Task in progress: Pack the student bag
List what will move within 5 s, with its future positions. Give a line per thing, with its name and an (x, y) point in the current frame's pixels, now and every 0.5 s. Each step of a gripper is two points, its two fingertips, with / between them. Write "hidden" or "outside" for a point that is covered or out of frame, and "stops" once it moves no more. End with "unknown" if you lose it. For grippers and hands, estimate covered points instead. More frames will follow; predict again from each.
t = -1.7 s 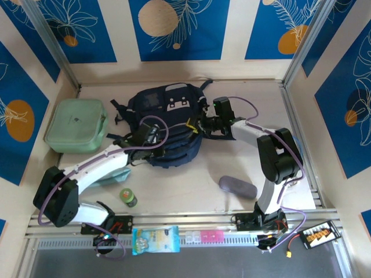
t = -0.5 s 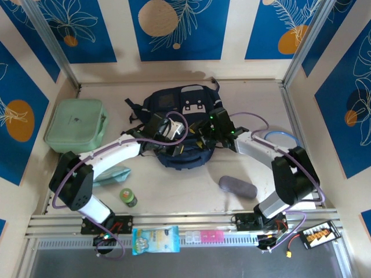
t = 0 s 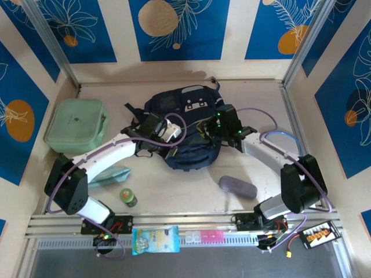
navy blue backpack: (185, 126) (191, 127) (196, 126) (202, 125) (204, 125) (201, 125) (195, 123) stops
robot's left gripper: (173, 151)/(173, 151) (165, 147)/(165, 147) (165, 133)/(165, 133) (169, 126)/(169, 126) (171, 122)/(171, 122) (152, 115)/(164, 122) (125, 137)/(144, 136) (114, 153)/(133, 146) (99, 175)/(116, 162) (102, 184)/(111, 169) (100, 179)/(110, 162)
robot's right gripper: (200, 127)/(201, 130) (208, 123)/(209, 126) (213, 125)/(214, 127) (217, 123)/(218, 126) (218, 126)/(219, 128) (210, 129)/(212, 132) (197, 131)/(207, 141) (216, 126)/(230, 135) (207, 130)/(221, 138) (206, 128)/(221, 136) (205, 127)/(219, 135)

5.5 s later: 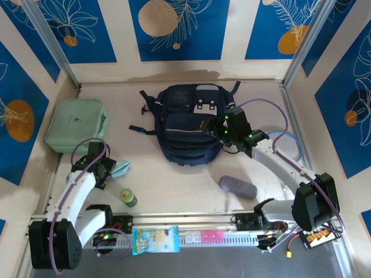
light teal pencil case: (98, 173) (99, 167) (115, 131) (157, 120) (174, 115) (196, 112) (223, 112) (227, 115) (227, 117) (228, 117) (231, 115)
robot's left gripper: (102, 182)/(109, 166) (103, 170)/(103, 169) (117, 138)/(117, 138) (164, 120)/(164, 120) (171, 121)/(171, 121) (152, 123)/(169, 124) (165, 120)/(180, 132) (184, 121)/(193, 137) (187, 124)/(192, 142) (188, 130)/(190, 142) (186, 128)/(188, 143)
robot's right gripper: (205, 127)/(218, 135) (205, 126)/(219, 134) (200, 121)/(214, 129) (180, 118)/(187, 124) (177, 119)/(179, 121) (195, 113)/(196, 114) (225, 117)/(227, 119) (228, 119)/(230, 121) (228, 121)/(229, 123) (228, 121)/(230, 122) (232, 120)/(234, 121)

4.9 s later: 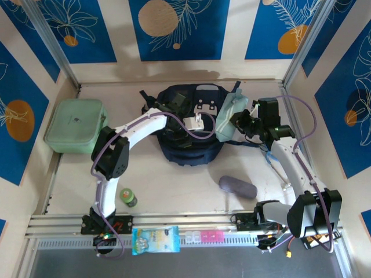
navy blue backpack: (194, 123) (194, 122) (195, 121) (198, 120) (199, 120) (199, 120) stops
light teal pencil case: (231, 115) (234, 115) (242, 120) (223, 131) (210, 123) hidden hidden hidden hidden hidden hidden
robot's left gripper: (186, 127)/(188, 143) (188, 132)/(189, 139) (192, 118)/(192, 118) (195, 102)/(195, 102) (198, 102)/(198, 102) (199, 102)/(199, 102) (199, 102)/(199, 102) (200, 100)/(200, 100) (202, 101)/(202, 101) (198, 111)/(206, 117) (174, 116)/(190, 121)
robot's right gripper: (232, 120)/(233, 121) (234, 119)/(236, 121) (246, 122)/(248, 124) (226, 136)/(227, 138) (211, 129)/(212, 131) (203, 112)/(204, 114) (195, 107)/(196, 110) (193, 101)/(194, 109) (206, 119)/(206, 125) (237, 125)/(239, 134) (236, 132)/(244, 143)

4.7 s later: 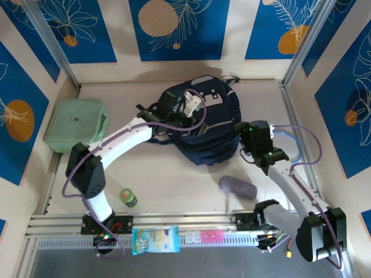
navy blue backpack: (202, 120) (202, 120) (202, 120) (196, 119) (181, 117) (169, 119) (168, 119) (172, 117) (175, 116) stops
robot's left gripper: (192, 116)/(205, 126) (161, 120)/(171, 118) (169, 124)/(174, 120) (172, 119)/(174, 118) (161, 119)/(161, 119) (146, 125)/(146, 125) (147, 125)/(147, 125) (158, 125)/(158, 125) (161, 124)/(161, 124) (164, 123)/(164, 123) (165, 122)/(165, 122)
robot's right gripper: (241, 128)/(246, 140) (231, 136)/(240, 146) (224, 137)/(233, 146) (220, 141)/(227, 148) (211, 134)/(218, 139) (208, 114)/(216, 118) (181, 127)/(189, 129) (165, 146)/(172, 148) (169, 132)/(176, 135) (170, 126)/(176, 129) (174, 126)/(176, 127)

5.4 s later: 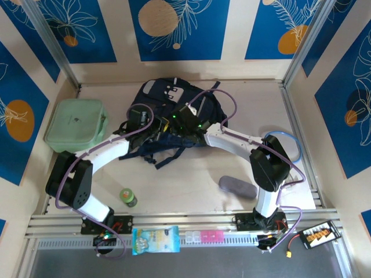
robot's right gripper: (177, 127)/(180, 128) (178, 126)/(179, 127) (182, 128)/(183, 128) (181, 128)/(185, 129) (181, 127)/(184, 128) (182, 126)/(182, 126) (193, 124)/(193, 125) (185, 128)/(190, 133) (178, 131)/(183, 135) (179, 134)/(182, 136) (182, 135)/(182, 135)

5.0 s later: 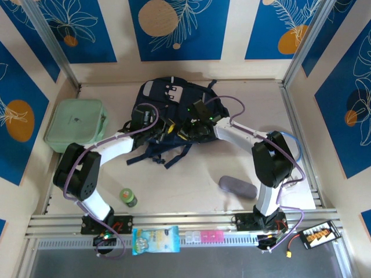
robot's left gripper: (173, 125)/(173, 125) (172, 125)/(172, 125) (170, 124)/(170, 124) (170, 124)/(170, 124) (170, 125)/(170, 125) (168, 125)/(168, 125) (152, 119)/(159, 114) (155, 129)/(164, 124) (185, 122)/(197, 127) (191, 128)/(195, 136) (192, 129)/(193, 131)
robot's right gripper: (182, 135)/(182, 135) (202, 140)/(202, 140) (196, 136)/(202, 137) (199, 138)/(204, 139) (205, 137)/(206, 137) (211, 133)/(212, 133) (185, 137)/(185, 137) (185, 137)/(193, 137) (216, 135)/(224, 140) (231, 137)/(238, 144) (230, 136)/(237, 143)

